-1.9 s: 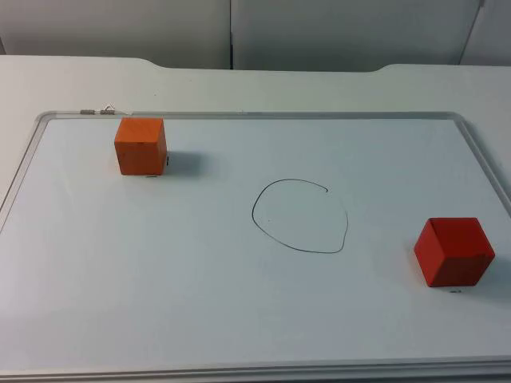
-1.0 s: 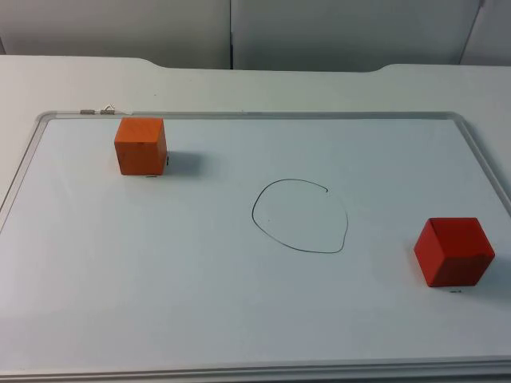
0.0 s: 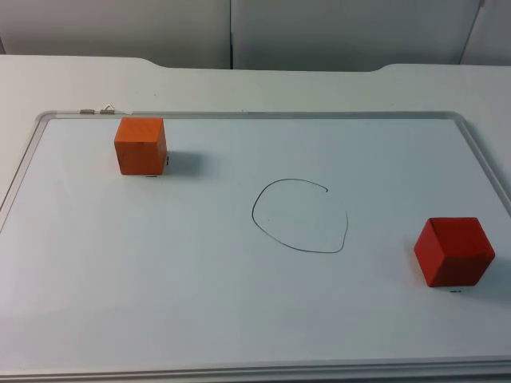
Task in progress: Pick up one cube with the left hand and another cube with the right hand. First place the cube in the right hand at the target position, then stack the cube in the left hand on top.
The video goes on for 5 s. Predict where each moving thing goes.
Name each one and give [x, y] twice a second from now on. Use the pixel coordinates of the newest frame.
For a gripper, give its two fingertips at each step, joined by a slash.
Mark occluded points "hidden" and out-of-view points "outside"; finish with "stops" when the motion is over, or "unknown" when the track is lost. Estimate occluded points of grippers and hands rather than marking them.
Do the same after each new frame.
orange cube: [141, 147] [141, 147] [141, 147] [141, 147] [141, 147] [141, 147] [134, 128] [130, 117] hidden hidden hidden
robot's left gripper: outside outside [74, 53]/[146, 55] [111, 116]/[176, 116] [114, 146]/[177, 145] [116, 139]/[178, 138] [130, 139]/[164, 138] [110, 28]/[150, 25] outside outside outside

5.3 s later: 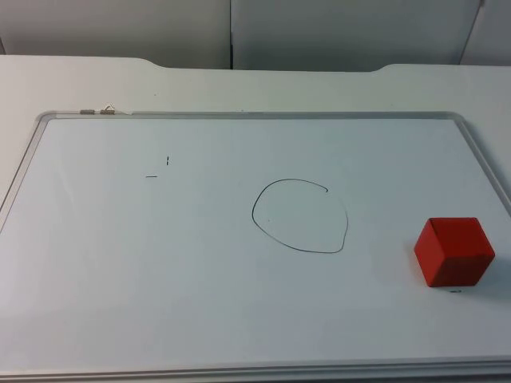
red cube: [454, 252] [454, 252] [454, 252] [454, 252] [454, 252] [476, 181] hidden hidden [487, 179] [401, 176] [317, 179]
robot's right gripper: outside outside [493, 197]/outside [437, 230]/outside [415, 254]/[484, 254] [433, 224]/[477, 224] outside outside outside [362, 198]/[403, 180] [278, 183]/[316, 169]

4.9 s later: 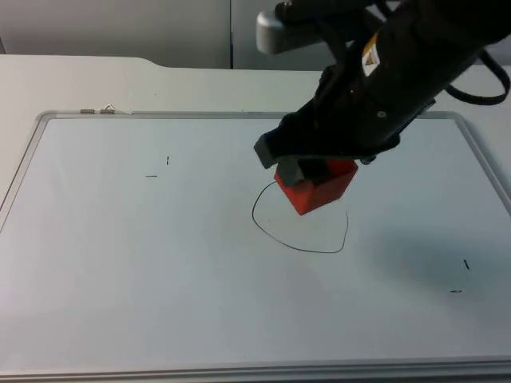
red cube: [315, 174] [325, 200] [314, 202] stops
robot's left gripper: outside outside outside outside outside outside outside outside outside outside [312, 88]/[351, 102]
robot's right gripper: [283, 178]/[322, 163] [298, 203]/[334, 191] [285, 207]/[320, 195] [285, 208]/[320, 197] [270, 210]/[327, 192] outside outside stops

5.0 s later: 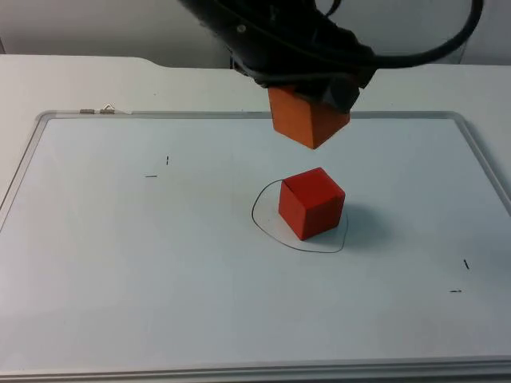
orange cube: [310, 108] [308, 129] [306, 151] [308, 158] [310, 161] stops
robot's left gripper: [312, 88]/[351, 102] [309, 123]/[345, 137] [303, 144]/[338, 159] [319, 147]/[353, 165] [316, 152]/[349, 171] [317, 152]/[349, 172] [313, 108]/[374, 142] outside outside outside outside

